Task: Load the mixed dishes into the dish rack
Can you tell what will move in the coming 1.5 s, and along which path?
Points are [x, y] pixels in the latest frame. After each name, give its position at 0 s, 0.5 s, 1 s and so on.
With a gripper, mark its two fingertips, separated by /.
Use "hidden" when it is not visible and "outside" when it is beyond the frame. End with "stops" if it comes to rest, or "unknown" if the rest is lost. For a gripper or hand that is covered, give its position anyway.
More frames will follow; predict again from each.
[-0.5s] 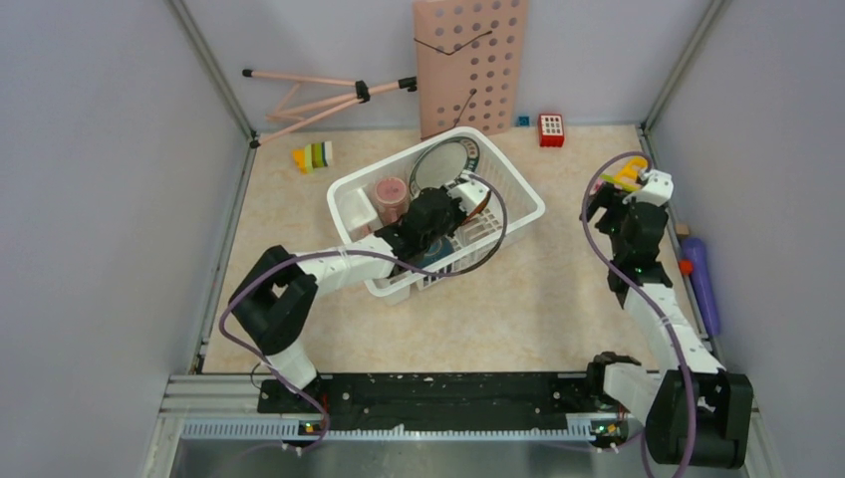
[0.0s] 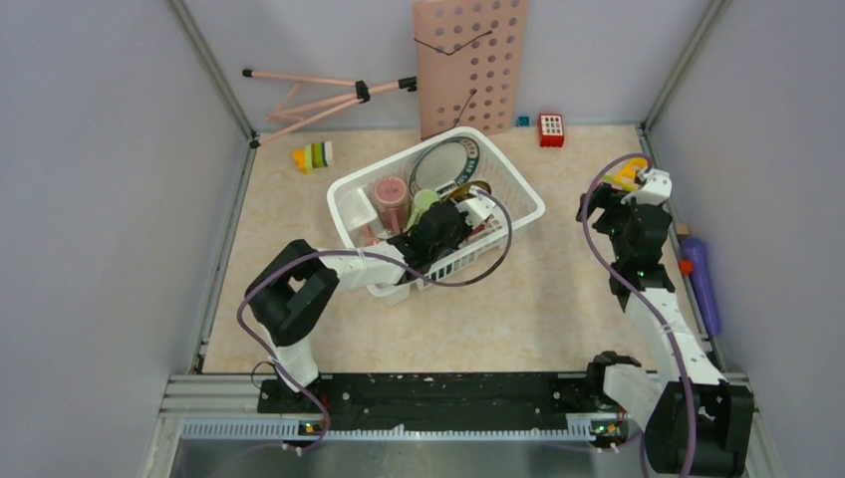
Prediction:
robot's left gripper: [459, 213]/[467, 221] [433, 183]/[468, 199] [318, 203]/[356, 188] [281, 251]/[312, 225]
robot's right gripper: [586, 195]/[619, 203] [590, 189]/[623, 211] [589, 199]/[622, 221] [581, 209]/[614, 229]

